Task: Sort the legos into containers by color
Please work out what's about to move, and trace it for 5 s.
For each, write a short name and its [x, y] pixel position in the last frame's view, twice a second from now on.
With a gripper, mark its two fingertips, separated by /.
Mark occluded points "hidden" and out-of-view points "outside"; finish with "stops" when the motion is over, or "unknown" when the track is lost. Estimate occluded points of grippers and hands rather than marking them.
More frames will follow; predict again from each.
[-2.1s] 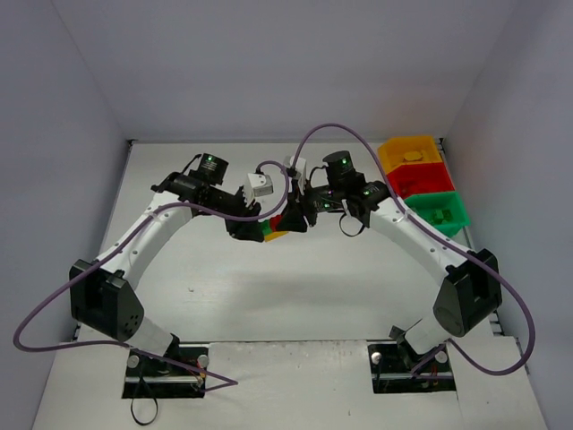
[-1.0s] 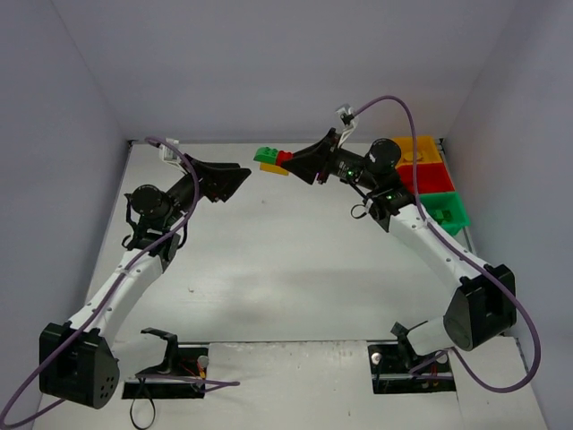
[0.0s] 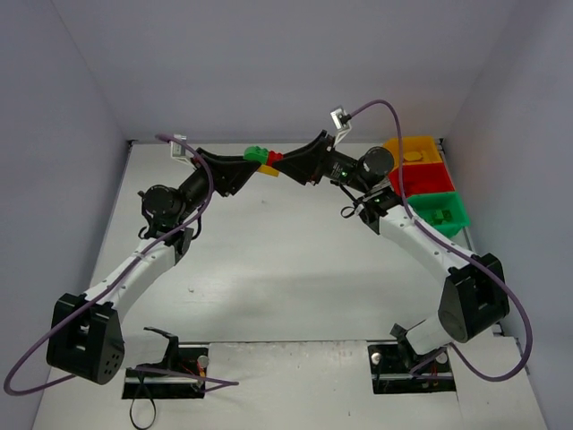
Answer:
green lego brick: [256, 155] [257, 158] [258, 159] [257, 167] [256, 177] [260, 187] [266, 198] [265, 210] [260, 223] [264, 217] [269, 204]
red lego brick: [275, 159] [276, 161] [276, 163] [276, 169] [274, 177] [278, 185] [290, 185] hidden hidden [405, 191] hidden
yellow lego brick: [266, 169] [267, 171] [268, 172] [268, 179] [266, 187] [270, 197] [274, 210] [272, 222] [266, 235] [268, 230] [274, 217]
robot's left gripper: [254, 156]/[258, 160] [257, 158]/[260, 160] [260, 159]/[263, 161] [260, 169]/[262, 171] [258, 178]/[261, 180] [261, 186]/[264, 189] [267, 195]/[270, 199] [262, 212]/[266, 216] [258, 222]/[262, 227] [262, 214]/[267, 219] [269, 201]/[273, 205]
robot's right gripper: [273, 163]/[275, 159] [273, 167]/[275, 162] [275, 166]/[277, 161] [274, 173]/[276, 169] [272, 181]/[274, 177] [273, 188]/[276, 182] [275, 192]/[278, 187] [358, 156]/[369, 155] [414, 170]/[425, 172] [387, 158]/[408, 160] [306, 195]/[313, 181]

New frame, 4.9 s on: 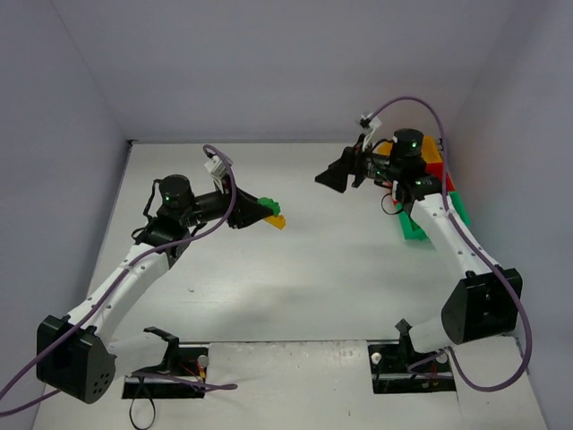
green lego brick: [269, 207] [271, 196] [271, 194] [271, 200] [271, 201] [271, 202] [272, 205] [272, 203] [266, 205] [260, 222] [256, 226]
yellow lego brick: [273, 219] [277, 209] [278, 207] [278, 213] [278, 214] [277, 216] [276, 218] [277, 230] [325, 193] hidden [398, 159]
robot's left gripper: [268, 205]/[272, 210] [270, 194]/[274, 199] [271, 192]/[274, 196] [272, 199]/[275, 203] [272, 198]/[275, 204] [273, 199]/[277, 205] [275, 202]/[278, 206] [274, 201]/[277, 205] [269, 198]/[272, 203] [260, 218]/[264, 223] [256, 223]/[260, 227]
robot's right gripper: [317, 177]/[329, 167] [290, 217]/[291, 199] [279, 224]/[278, 209] [276, 219]/[276, 211] [275, 219]/[275, 212] [275, 221]/[274, 214] [275, 224]/[275, 217] [273, 232]/[273, 226] [316, 205]/[322, 202] [404, 137]/[413, 138] [393, 143]/[414, 146]

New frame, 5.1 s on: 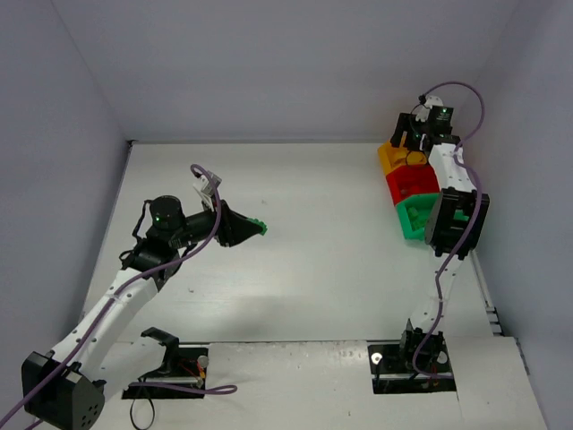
green lego brick: [256, 227] [261, 202] [263, 193] [265, 191] [285, 198] [360, 242] [406, 261] [406, 261] [405, 261] [405, 261] hidden
robot's left gripper: [256, 222]/[260, 226] [260, 199]/[265, 200] [262, 189]/[266, 187] [259, 192]/[263, 190] [244, 199]/[260, 193] [198, 218]/[224, 216] [190, 234]/[217, 233] [193, 236]/[219, 236] [196, 244]/[221, 244] stops
robot's right gripper: [391, 141]/[412, 144] [302, 169]/[319, 151] [264, 213]/[273, 185] [257, 197]/[260, 187] [287, 191]/[292, 186] [391, 189]/[396, 190] [361, 225]/[383, 231] [393, 234]/[417, 249] [395, 250]/[420, 265] [397, 254]/[413, 263] [387, 241]/[401, 248]

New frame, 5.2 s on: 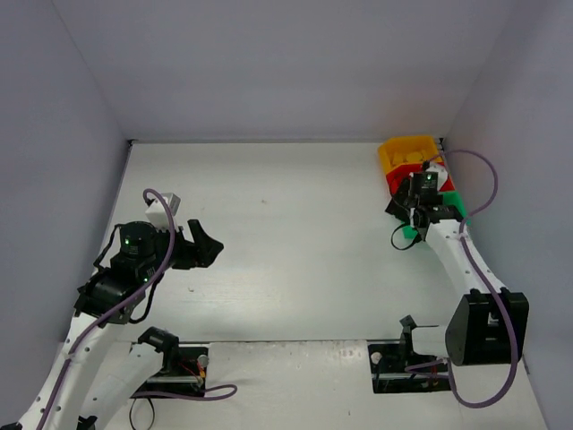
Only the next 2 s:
robot's left gripper: [195, 245]/[221, 245] [187, 248]/[214, 248] [176, 248]/[204, 248] [143, 244]/[176, 243] [112, 261]/[154, 257]
robot's right gripper: [392, 209]/[407, 215] [428, 198]/[445, 206] [424, 176]/[458, 189] [423, 180]/[465, 187] [415, 219]/[460, 219]

